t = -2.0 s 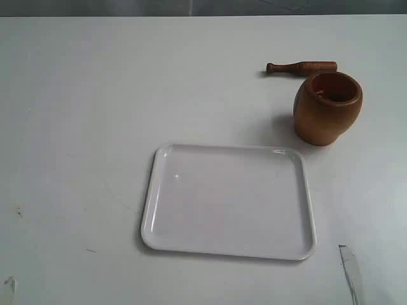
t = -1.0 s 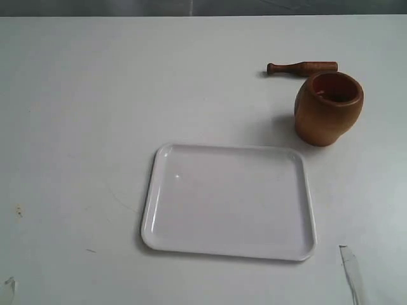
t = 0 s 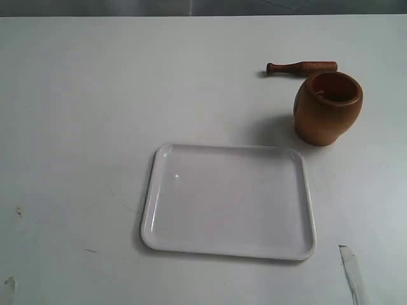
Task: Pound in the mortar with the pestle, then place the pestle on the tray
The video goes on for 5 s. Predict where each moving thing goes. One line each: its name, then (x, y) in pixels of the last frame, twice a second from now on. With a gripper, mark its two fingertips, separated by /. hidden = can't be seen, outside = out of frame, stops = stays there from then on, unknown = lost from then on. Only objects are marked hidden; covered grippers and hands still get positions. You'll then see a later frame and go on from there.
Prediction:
wooden pestle: (302, 68) (302, 68) (302, 68) (302, 68) (304, 58) (311, 11) hidden (345, 1) hidden (357, 22) (350, 52)
robot's right gripper: outside (294, 42)/(294, 42) (284, 68)/(287, 46) (282, 72)/(285, 55) (282, 72)/(283, 64) outside outside outside outside outside (362, 25)/(375, 23)

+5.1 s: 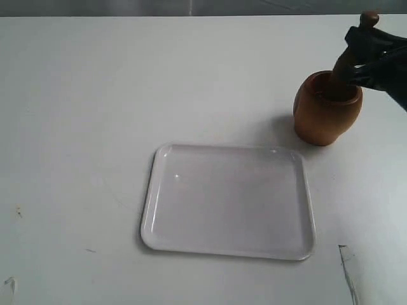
wooden pestle: (349, 58) (359, 35) (368, 18) (374, 12) (371, 16) (376, 11) (362, 34) (342, 63) (345, 58) (330, 65) (298, 95)
wooden mortar: (328, 108) (328, 108) (328, 108) (328, 109) (328, 109) (328, 109) (330, 112) (332, 116) stops
robot's right gripper: (352, 33)/(364, 31) outside (335, 45)/(346, 42) outside (339, 45)/(350, 42) outside (351, 16)/(364, 12) outside (327, 50)/(338, 46) outside (245, 84)/(251, 65)

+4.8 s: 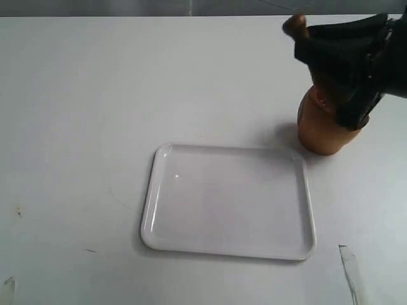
wooden pestle: (321, 66) (265, 139) (229, 160) (223, 184) (223, 191) stops
robot's right gripper: (296, 45)/(307, 33) (229, 115)/(234, 100) (194, 175)/(196, 162) (191, 186)/(197, 151) (184, 43)/(185, 43) outside outside outside outside (373, 199)/(373, 199) (366, 215)/(366, 215)

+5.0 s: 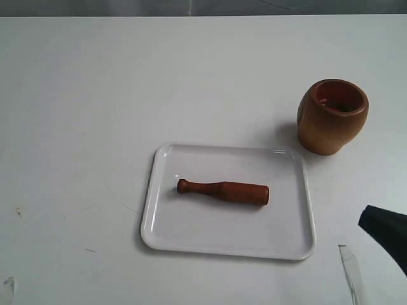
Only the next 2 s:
robot's right gripper: (366, 215)/(366, 215) outside outside stops

